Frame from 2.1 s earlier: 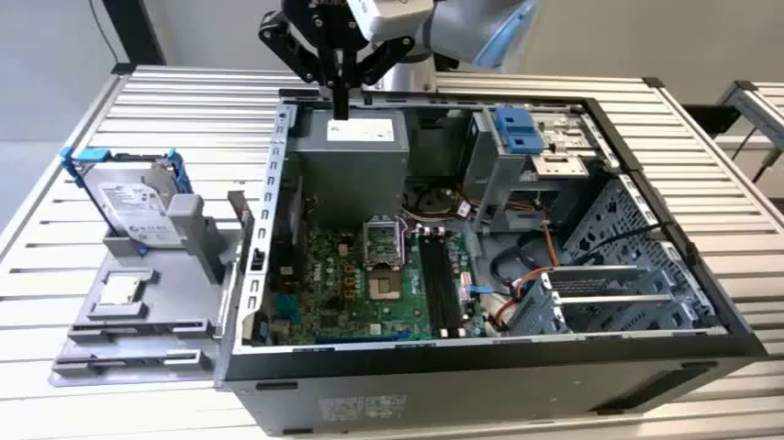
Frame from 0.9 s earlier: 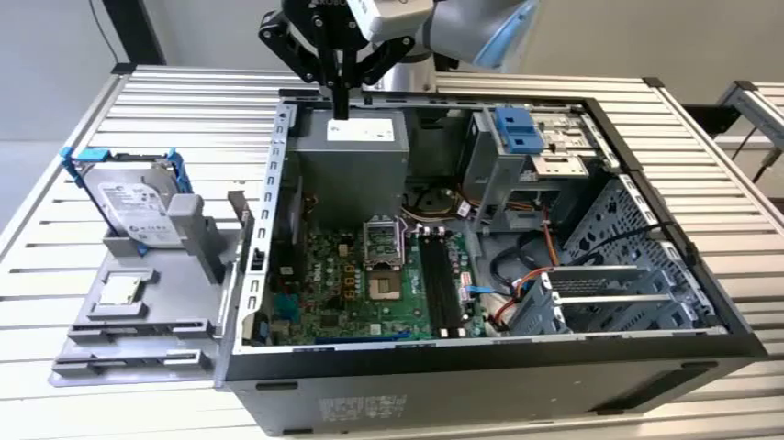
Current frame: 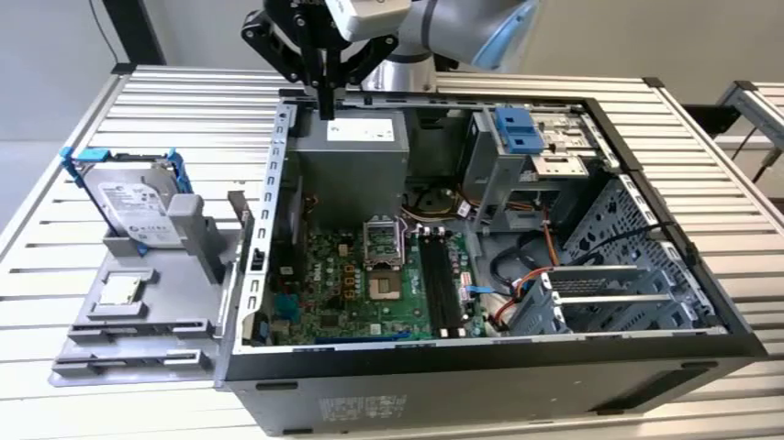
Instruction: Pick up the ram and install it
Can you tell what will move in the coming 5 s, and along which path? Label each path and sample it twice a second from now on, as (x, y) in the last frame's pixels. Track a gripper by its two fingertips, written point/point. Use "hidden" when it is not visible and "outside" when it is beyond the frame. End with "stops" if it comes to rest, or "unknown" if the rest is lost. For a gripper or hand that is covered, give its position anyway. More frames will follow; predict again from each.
black two-finger gripper: (323, 120)/(331, 120) (309, 120)/(316, 120) (293, 120)/(301, 120) (276, 120)/(284, 120) (259, 120)/(266, 120) (242, 120)/(249, 120) (225, 120)/(232, 120) (209, 120)/(216, 120) (192, 120)/(199, 120) (175, 120)/(183, 120) (154, 120)/(161, 120)

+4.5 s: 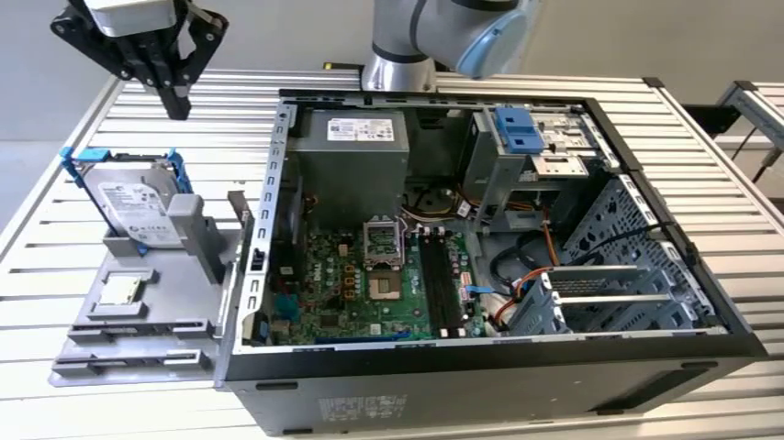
black two-finger gripper: (175, 120)/(183, 120) (154, 120)/(161, 120) (133, 120)/(140, 120) (116, 120)/(124, 120) (104, 120)/(111, 120) (96, 120)/(103, 120) (88, 122)/(96, 122) (83, 129)/(90, 129) (76, 138)/(83, 138) (62, 156)/(70, 156) (48, 175)/(56, 175)

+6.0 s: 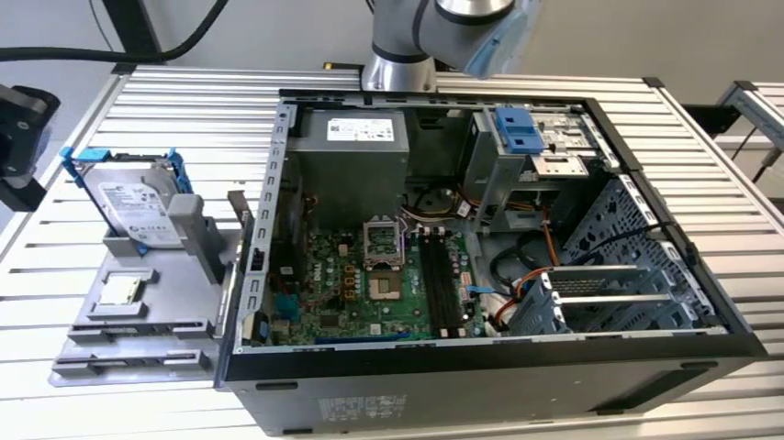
black two-finger gripper: (21, 211)/(29, 211) (10, 231)/(18, 231) (7, 235)/(15, 235) stops

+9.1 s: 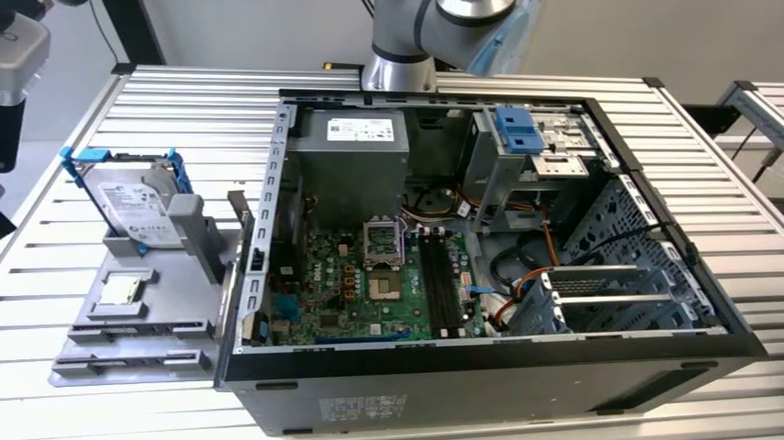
black two-finger gripper: (9, 233)/(13, 229) (10, 235)/(15, 229) (12, 236)/(17, 230) (14, 237)/(19, 230) (16, 238)/(21, 232) (17, 240)/(22, 233) (17, 241)/(22, 234) (17, 242)/(22, 235) (17, 242)/(22, 235) (8, 253)/(30, 222) (5, 262)/(36, 216)

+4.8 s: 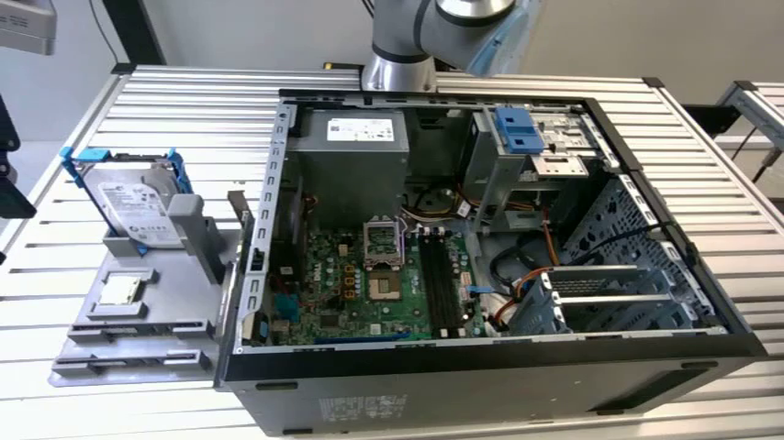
black two-finger gripper: (2, 260)/(34, 214) (9, 265)/(39, 219) (15, 269)/(44, 223) (21, 274)/(49, 228) (28, 279)/(54, 234) (35, 286)/(61, 241) (40, 291)/(65, 246) (47, 295)/(70, 250) (54, 301)/(75, 257) (56, 317)/(77, 271) (61, 326)/(81, 280)

